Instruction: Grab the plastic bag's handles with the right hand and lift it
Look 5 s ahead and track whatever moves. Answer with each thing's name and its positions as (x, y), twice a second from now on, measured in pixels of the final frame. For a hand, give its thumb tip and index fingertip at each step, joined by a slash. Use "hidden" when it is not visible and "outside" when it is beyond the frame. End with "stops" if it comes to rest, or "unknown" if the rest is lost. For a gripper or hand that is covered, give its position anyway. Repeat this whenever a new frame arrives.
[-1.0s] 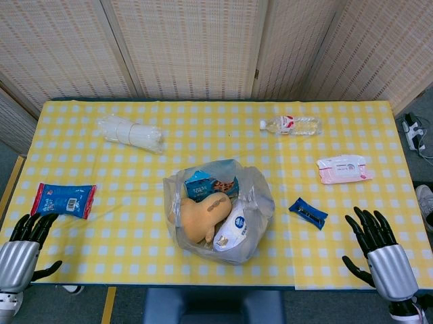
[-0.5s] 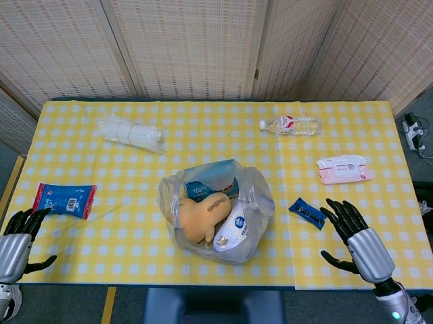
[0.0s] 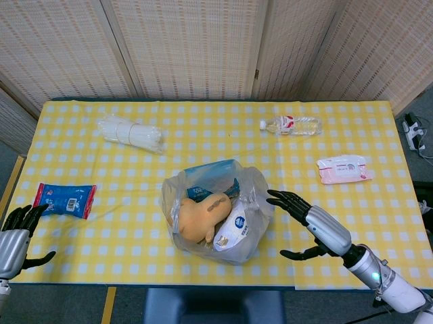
translucent plastic bag: (219, 211) (219, 211) (219, 211) (219, 211) (219, 211) (219, 212) (220, 212) (220, 212) (218, 213) (213, 218) (209, 218)
orange plush toy: (202, 217) (202, 217) (202, 217) (202, 217) (202, 217) (202, 217) (202, 217) (202, 217) (199, 218) (194, 221) (189, 222)
white packet with blue logo: (233, 227) (233, 227) (233, 227) (233, 227) (233, 227) (233, 227) (233, 227) (233, 227) (232, 227) (229, 231) (225, 233)
left robot hand: (55, 252)/(48, 205) (52, 251)/(43, 203) (50, 251)/(41, 203) (49, 250)/(40, 203) (49, 252)/(39, 205) (45, 254)/(35, 205) (45, 254)/(34, 205) (45, 254)/(33, 205) stops
right robot hand: (280, 252)/(267, 200) (262, 247)/(250, 196) (253, 253)/(231, 200) (246, 263)/(219, 211) (233, 262)/(206, 213) (219, 261)/(191, 213) (214, 259)/(186, 210) (202, 257)/(171, 209) (188, 257)/(155, 209) (179, 260)/(146, 210) (169, 259)/(137, 202)

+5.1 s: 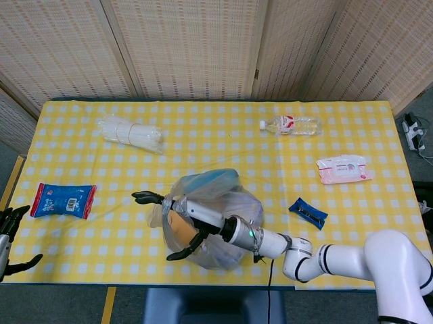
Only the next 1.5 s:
translucent plastic bag: (208, 218) (202, 216) (195, 209) (191, 203)
orange plush toy: (188, 221) (180, 215) (173, 205) (169, 200)
white packet with blue logo: (225, 233) (216, 234) (205, 230) (200, 227)
right robot hand: (166, 259)/(135, 200) (159, 236)/(133, 197) (168, 188)/(164, 191) (170, 166)/(187, 190)

